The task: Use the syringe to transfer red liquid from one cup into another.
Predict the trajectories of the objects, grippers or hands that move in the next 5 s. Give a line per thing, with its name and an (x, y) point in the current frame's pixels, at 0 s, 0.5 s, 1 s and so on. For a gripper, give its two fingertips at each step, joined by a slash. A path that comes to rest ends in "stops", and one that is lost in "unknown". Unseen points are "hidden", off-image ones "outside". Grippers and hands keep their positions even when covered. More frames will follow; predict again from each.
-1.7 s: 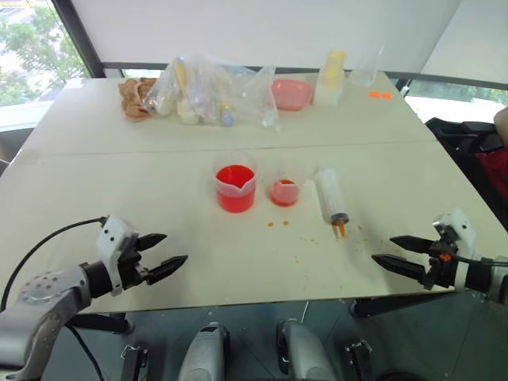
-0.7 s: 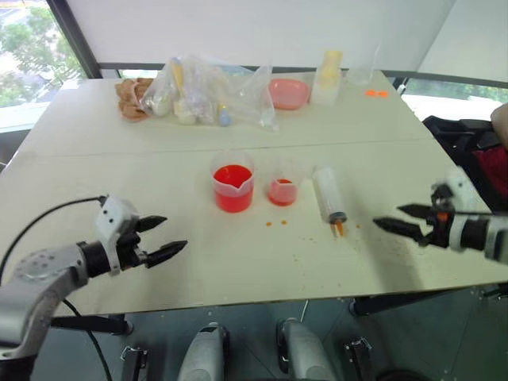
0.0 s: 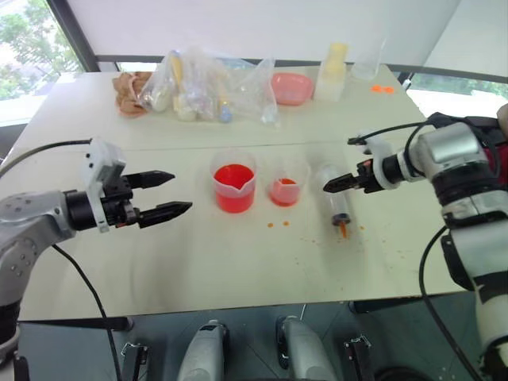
clear syringe with orange tip: (332, 195) (295, 153) (258, 111) (227, 95) (223, 115) (220, 136) (217, 147) (216, 144) (214, 140) (216, 127) (223, 100)
left gripper: (175, 176)/(193, 204) (165, 159)/(185, 185) (154, 142)/(177, 166) (147, 124)/(172, 147) (163, 105)/(188, 135) (180, 87)/(203, 122) (195, 78)/(213, 114) (194, 70)/(210, 105) (192, 61)/(208, 96) (183, 78)/(198, 109) (161, 136)/(179, 154)
right gripper: (322, 190)/(328, 183) (281, 144)/(295, 137) (240, 98)/(262, 90) (206, 82)/(234, 71) (204, 106)/(230, 94) (201, 129)/(226, 118) (201, 143)/(224, 132) (200, 141)/(223, 130) (199, 139)/(223, 129) (200, 126)/(226, 117) (205, 95)/(235, 89)

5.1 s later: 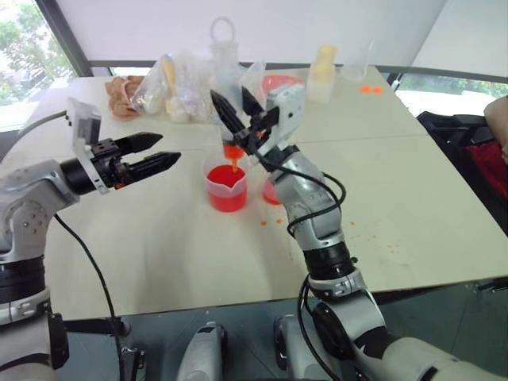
clear syringe with orange tip: (229, 95) (263, 100) (282, 112) (282, 119) (283, 119) (285, 120) (284, 121) (278, 124) (283, 124) (298, 106) (327, 121)
left gripper: (164, 136)/(181, 154) (209, 78)/(229, 102) (257, 30)/(280, 59) (269, 33)/(288, 68) (262, 34)/(281, 69) (276, 46)/(285, 68) (291, 57)/(289, 67) (285, 65)/(284, 75) (283, 76)/(288, 90) (260, 79)/(275, 99) (222, 127)/(237, 147)
right gripper: (210, 90)/(240, 86) (247, 93)/(277, 90) (266, 104)/(294, 100) (268, 111)/(294, 107) (269, 111)/(295, 107) (270, 113)/(296, 109) (269, 115)/(295, 111) (263, 114)/(289, 110) (267, 111)/(294, 105) (285, 90)/(314, 85) (315, 100)/(336, 100)

